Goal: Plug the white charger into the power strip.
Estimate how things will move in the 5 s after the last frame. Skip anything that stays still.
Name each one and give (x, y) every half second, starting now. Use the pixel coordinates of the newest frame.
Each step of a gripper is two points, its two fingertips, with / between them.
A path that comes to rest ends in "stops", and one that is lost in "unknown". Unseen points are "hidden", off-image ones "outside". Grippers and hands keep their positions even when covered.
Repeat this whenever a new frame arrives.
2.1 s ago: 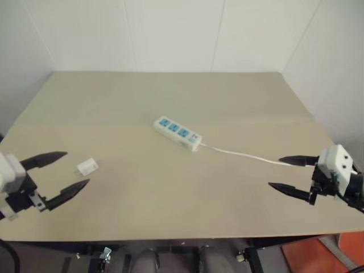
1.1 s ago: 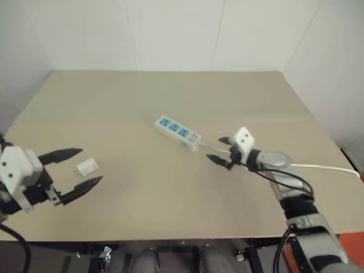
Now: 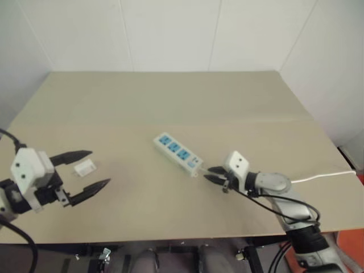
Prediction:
white power strip with blue sockets: (178, 154) (178, 154) (180, 154) (177, 155) (176, 155) (172, 156) (168, 159) (161, 174) (157, 192) (155, 191) (154, 189)
white charger: (85, 168) (85, 168) (86, 167) (86, 167) (85, 168) (81, 169) (78, 170) (77, 170) stops
left gripper: (93, 152)/(111, 179) (92, 152)/(110, 179) (94, 153)/(112, 180) (94, 154)/(111, 181) (94, 154)/(111, 180) (94, 154)/(111, 180) (93, 154)/(111, 180) (94, 150)/(111, 177) (94, 152)/(109, 179) (82, 158)/(95, 179) (71, 165)/(81, 179)
right gripper: (207, 169)/(203, 176) (210, 148)/(196, 165) (192, 150)/(177, 162) (195, 155)/(179, 169) (195, 156)/(179, 169) (191, 157)/(175, 169) (187, 159)/(173, 172) (183, 166)/(176, 188) (177, 177)/(175, 202) (175, 177)/(173, 201) (174, 177)/(171, 201)

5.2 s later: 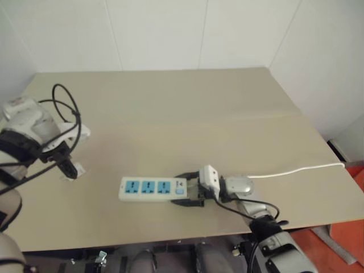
white charger: (74, 172) (74, 172) (74, 172) (93, 146) (125, 104) (154, 139) (163, 170) (158, 189) (161, 190) stops
left gripper: (66, 167)/(76, 179) (65, 169)/(78, 179) (68, 169)/(85, 179) (89, 141)/(103, 150) (123, 95)/(135, 103) (155, 129)/(163, 140) (167, 161)/(173, 175) (162, 181)/(166, 195) (166, 182)/(169, 196) stops

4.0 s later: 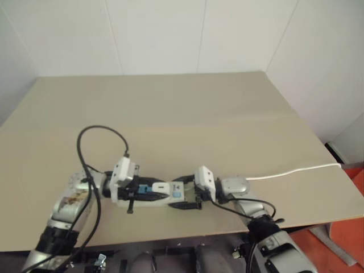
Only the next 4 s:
white power strip with blue sockets: (150, 194) (150, 194) (150, 194) (150, 194) (150, 195) (149, 195) (150, 195) (155, 192) (159, 191)
white charger: (161, 190) (161, 190) (161, 190) (160, 191) (159, 192) (159, 193) (159, 192) (165, 190) (168, 188)
left gripper: (166, 182)/(169, 196) (165, 182)/(169, 196) (165, 182)/(169, 196) (165, 182)/(168, 196) (164, 183)/(167, 197) (160, 184)/(164, 200) (154, 180)/(154, 203) (133, 171)/(131, 200) (113, 169)/(114, 197)
right gripper: (171, 181)/(168, 204) (171, 181)/(168, 204) (171, 181)/(168, 205) (171, 181)/(168, 205) (171, 181)/(167, 205) (171, 182)/(167, 206) (171, 182)/(168, 207) (192, 176)/(189, 201) (222, 170)/(217, 194)

